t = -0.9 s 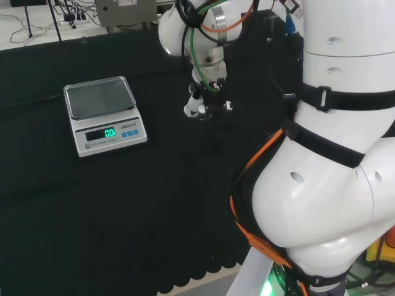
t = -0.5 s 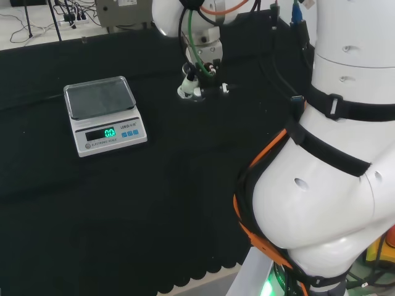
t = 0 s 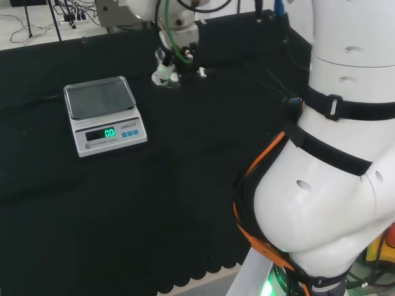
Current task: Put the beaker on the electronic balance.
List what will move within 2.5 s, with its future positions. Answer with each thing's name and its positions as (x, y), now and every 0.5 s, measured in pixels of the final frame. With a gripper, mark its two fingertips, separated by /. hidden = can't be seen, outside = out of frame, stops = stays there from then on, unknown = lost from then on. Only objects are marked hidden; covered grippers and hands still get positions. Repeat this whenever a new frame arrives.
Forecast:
clear glass beaker: (169, 76) (117, 54) (83, 53) (81, 74) (93, 104) (94, 103)
robot gripper: (159, 80)/(176, 77) (105, 56)/(123, 54) (71, 56)/(88, 51) (68, 77)/(86, 72) (81, 107)/(99, 100) (72, 102)/(101, 94)

